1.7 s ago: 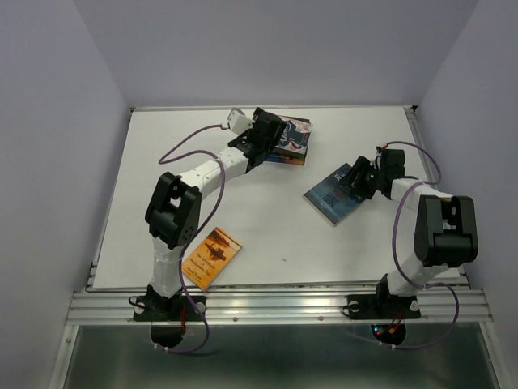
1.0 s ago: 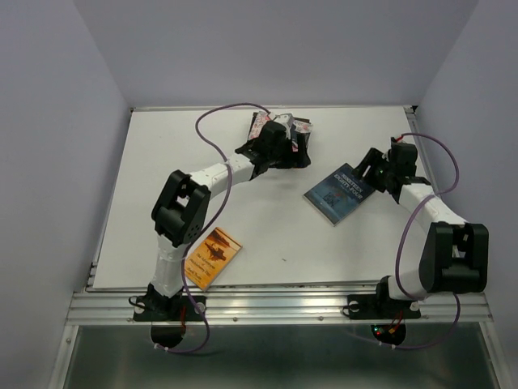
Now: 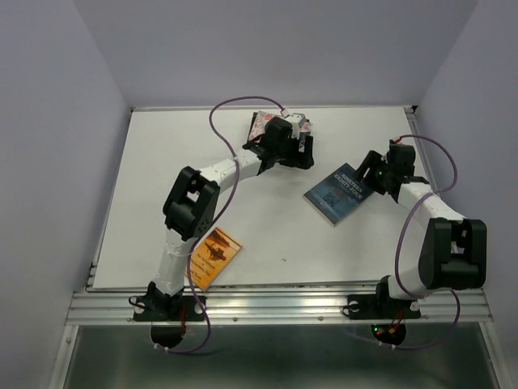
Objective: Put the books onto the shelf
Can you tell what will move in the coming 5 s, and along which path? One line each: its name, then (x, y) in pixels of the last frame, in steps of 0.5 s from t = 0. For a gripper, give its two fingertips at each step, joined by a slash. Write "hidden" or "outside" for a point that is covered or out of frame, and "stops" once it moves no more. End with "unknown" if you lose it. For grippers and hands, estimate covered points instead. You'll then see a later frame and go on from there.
blue Nineteen Eighty-Four book: (340, 194) (340, 194) (340, 194) (340, 194) (340, 194) (341, 192) (327, 208) (322, 212) (319, 211) (316, 210) (313, 208)
robot's left gripper: (292, 159)/(313, 163) (295, 148)/(317, 153) (302, 155)/(321, 164) (312, 173)/(328, 185) (313, 178)/(330, 187) (321, 190)/(335, 195) (338, 202)/(346, 200) (308, 198)/(321, 193) (296, 197)/(312, 196) stops
robot's right gripper: (352, 176)/(366, 184) (352, 176)/(366, 184) (356, 174)/(372, 184) (355, 198)/(370, 210) (350, 200)/(363, 211) (350, 190)/(360, 198) (341, 192)/(348, 199) (334, 199)/(341, 206) (331, 202)/(338, 209) (326, 200)/(334, 205) (324, 197)/(328, 200)

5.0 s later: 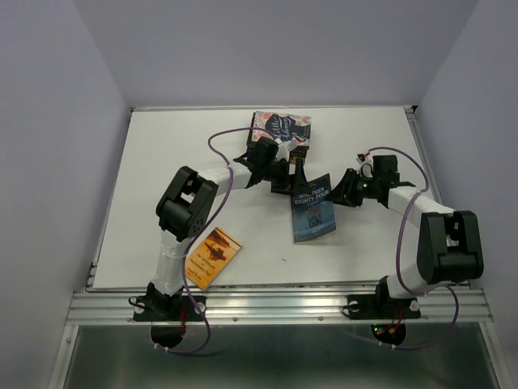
blue Nineteen Eighty-Four book: (313, 208) (314, 204) (315, 197) (312, 193) (310, 197) (311, 199) (311, 183) (310, 163) (306, 142) (287, 112) (283, 118)
robot's left gripper: (294, 194)/(311, 193) (294, 193)/(311, 192) (279, 199)/(295, 196) (290, 201)/(301, 198) (299, 206)/(302, 196) (301, 207)/(301, 204) (298, 206)/(299, 204) (295, 191)/(297, 190) (300, 144)/(302, 144) (286, 120)/(289, 117) (278, 132)/(280, 128)
robot's right gripper: (324, 197)/(328, 200) (326, 199)/(328, 200) (329, 182)/(330, 183) (325, 180)/(326, 181) (324, 184)/(325, 185) (325, 188)/(326, 189) (324, 194)/(340, 205) (335, 189)/(356, 202) (354, 180)/(376, 195) stops

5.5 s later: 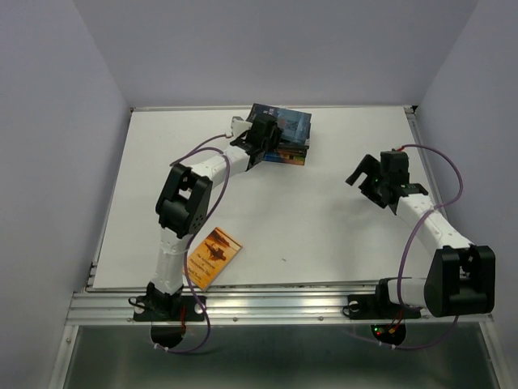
orange paperback book: (210, 259) (210, 259) (210, 259) (210, 259) (210, 259) (210, 259) (210, 259) (210, 259) (209, 258) (224, 248) (257, 234)
robot's left gripper: (279, 134)/(280, 130) (278, 145)/(284, 125) (275, 150)/(289, 129) (277, 146)/(296, 130) (289, 144)/(309, 130) (291, 148)/(312, 137) (222, 163)/(244, 148) (172, 215)/(188, 193) (161, 226)/(176, 202) (159, 229)/(175, 204) (183, 212)/(201, 192)
robot's right gripper: (349, 180)/(371, 196) (348, 181)/(370, 196) (341, 185)/(364, 196) (337, 185)/(359, 194) (339, 185)/(361, 194) (338, 186)/(361, 194) (287, 213)/(306, 202) (226, 253)/(235, 228) (200, 284)/(208, 256) (202, 274)/(215, 248) (250, 250)/(268, 229)

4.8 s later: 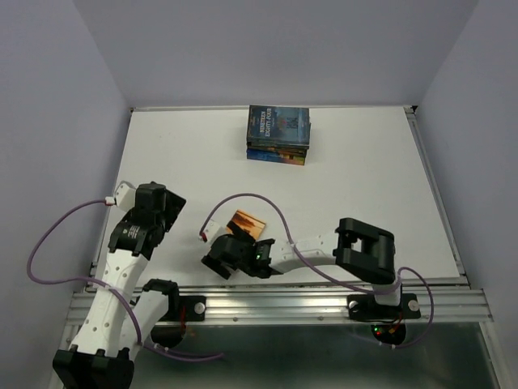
orange paperback book: (239, 239) (273, 230) (273, 229) (273, 229) (273, 229) (273, 229) (273, 229) (272, 227) (273, 226) (275, 222) (279, 213)
robot's left gripper: (164, 225)/(179, 201) (204, 210)/(225, 195) (238, 216)/(259, 206) (247, 225)/(268, 216) (252, 228)/(272, 219) (255, 230)/(275, 220) (255, 230)/(275, 220) (255, 230)/(275, 220) stops
robot's right gripper: (221, 260)/(238, 237) (262, 232)/(284, 216) (278, 224)/(302, 227) (272, 231)/(295, 236) (269, 231)/(292, 238) (266, 232)/(288, 238) (265, 230)/(286, 236) (268, 229)/(283, 233) (280, 230)/(281, 230) (280, 225)/(280, 225) (281, 216)/(281, 216)

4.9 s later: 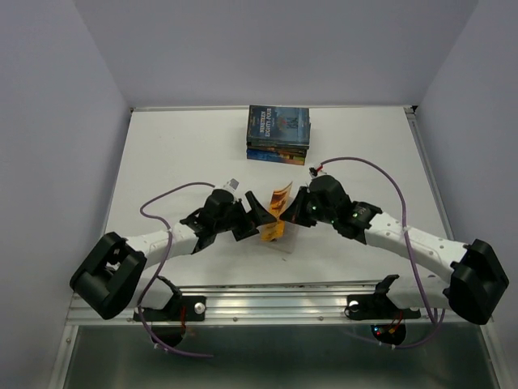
orange paperback book: (278, 214) (280, 207) (277, 191) (272, 190) (269, 172) (269, 144) (268, 115) (273, 113) (280, 118) stops
robot's left gripper: (259, 230)/(275, 219) (267, 231)/(277, 221) (275, 221)/(280, 218) (276, 218)/(278, 217) (276, 217)/(276, 217) (277, 174)/(280, 173) (285, 124)/(288, 119) (292, 124)/(294, 119) (296, 132)/(305, 111) (306, 146)/(320, 126) (276, 127)/(294, 110)
robot's right gripper: (280, 216)/(280, 216) (284, 209)/(284, 209) (278, 197)/(278, 197) (278, 196)/(278, 196) (278, 195)/(283, 194) (303, 160)/(328, 166) (339, 152)/(366, 165) (344, 161)/(370, 174) (344, 163)/(370, 176) (339, 167)/(365, 179) (321, 165)/(346, 167)

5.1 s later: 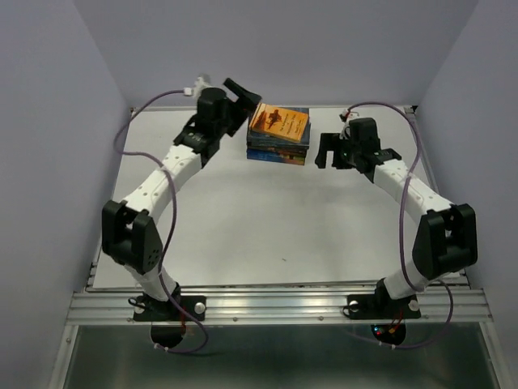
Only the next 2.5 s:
robot's left gripper: (242, 118)/(258, 99) (173, 156)/(185, 131) (167, 159)/(178, 133) (172, 163)/(184, 139) (179, 165)/(190, 142) (156, 160)/(169, 136)
robot's right gripper: (316, 161)/(340, 161) (294, 146)/(317, 140) (298, 141)/(323, 136) (301, 138)/(325, 135) (305, 132)/(330, 131) (334, 132)/(360, 139)

